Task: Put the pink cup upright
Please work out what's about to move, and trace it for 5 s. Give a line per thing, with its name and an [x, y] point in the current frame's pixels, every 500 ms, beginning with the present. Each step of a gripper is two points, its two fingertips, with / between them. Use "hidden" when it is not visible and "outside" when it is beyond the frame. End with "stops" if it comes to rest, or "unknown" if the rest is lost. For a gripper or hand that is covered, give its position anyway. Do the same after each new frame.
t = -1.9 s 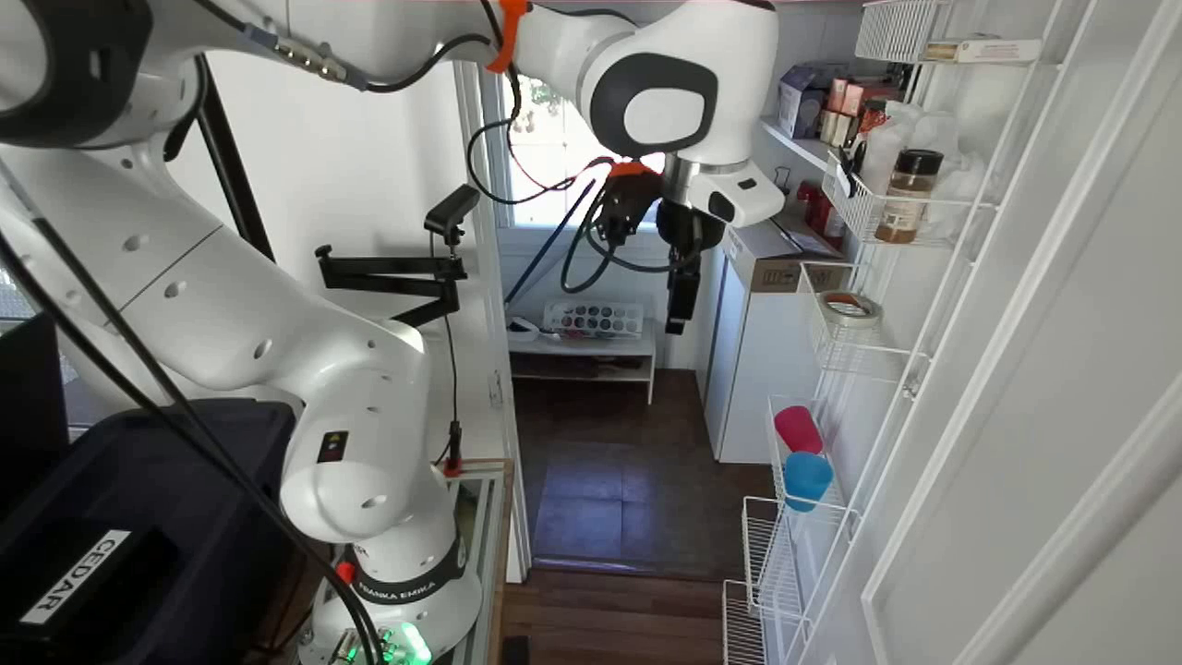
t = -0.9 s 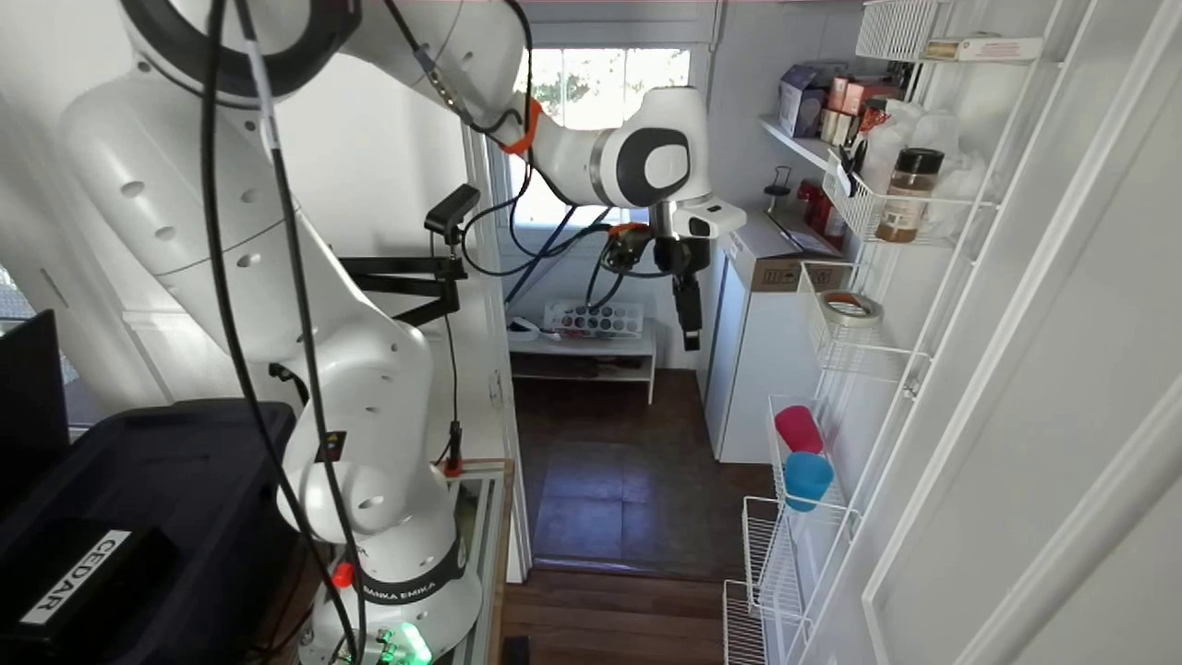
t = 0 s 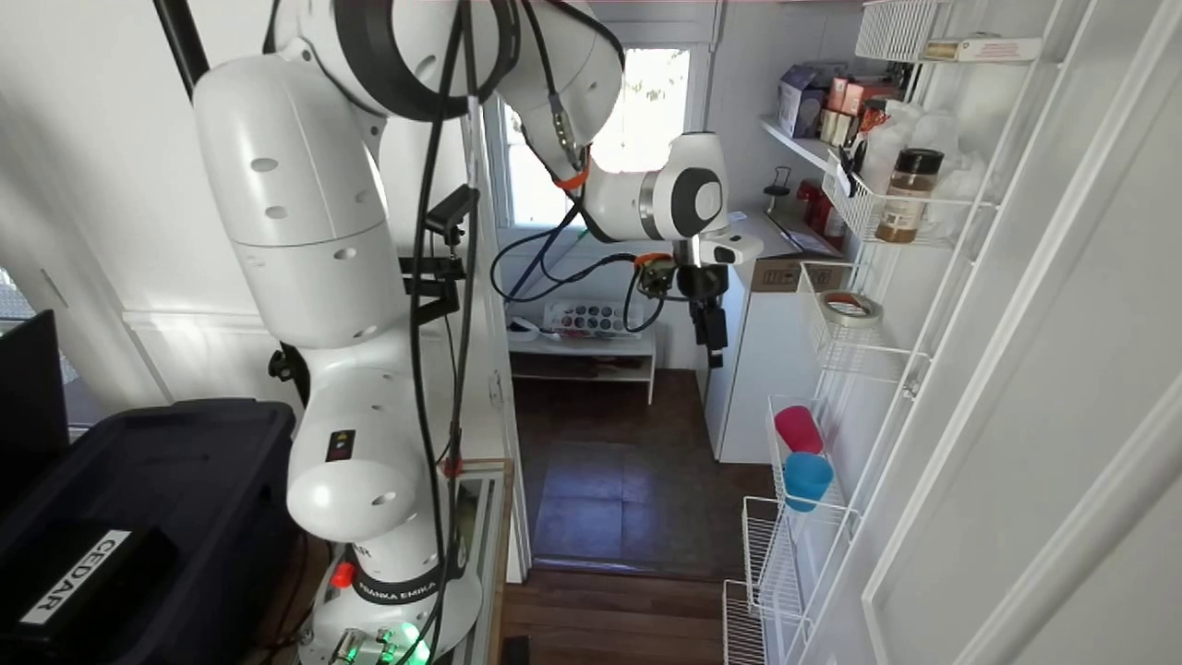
gripper: [716, 365]/[704, 344] [726, 380]/[709, 363] [735, 387]/[721, 372] [737, 390]/[723, 375] [753, 405]/[740, 392] [765, 405]/[755, 392] [782, 408]/[771, 396] [792, 413]/[780, 401] [795, 419]/[784, 407] [797, 423]/[791, 416] [801, 424]/[800, 423]

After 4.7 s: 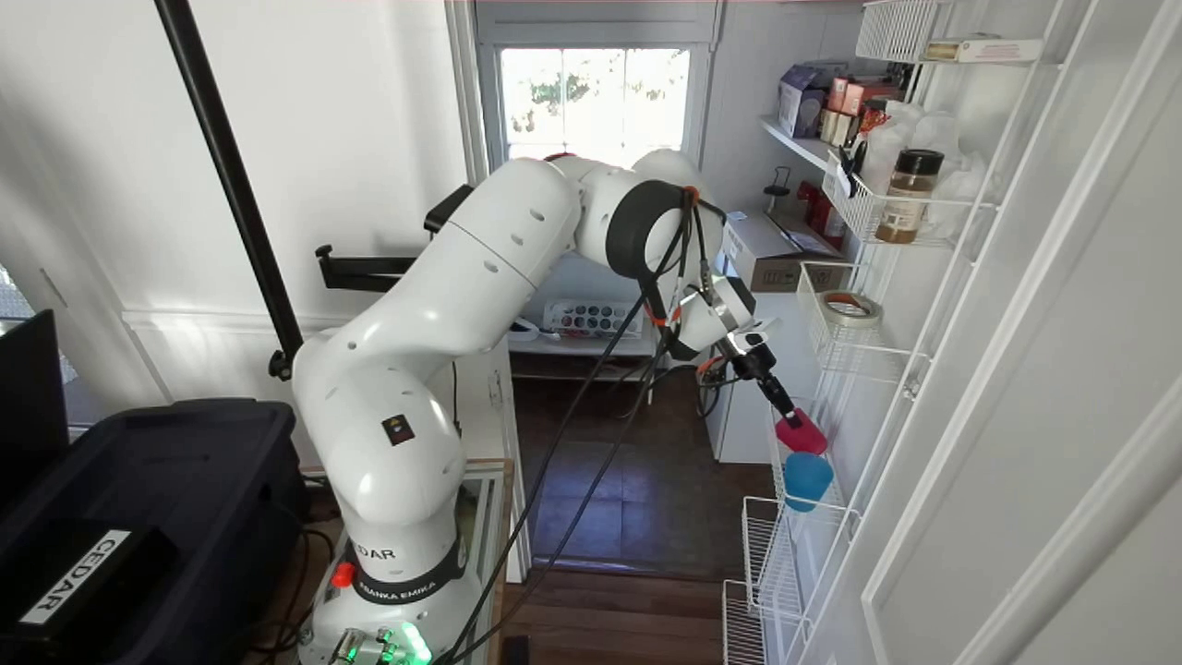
gripper: [798, 423]/[794, 419] [804, 427]/[804, 427] [806, 426]/[806, 425] [803, 423]/[803, 422] [797, 412]/[797, 411] [785, 418]/[786, 417] [781, 427]/[789, 420] [782, 427]/[801, 410] [778, 425]/[800, 397] [754, 425]/[766, 400] [752, 403]/[757, 381]

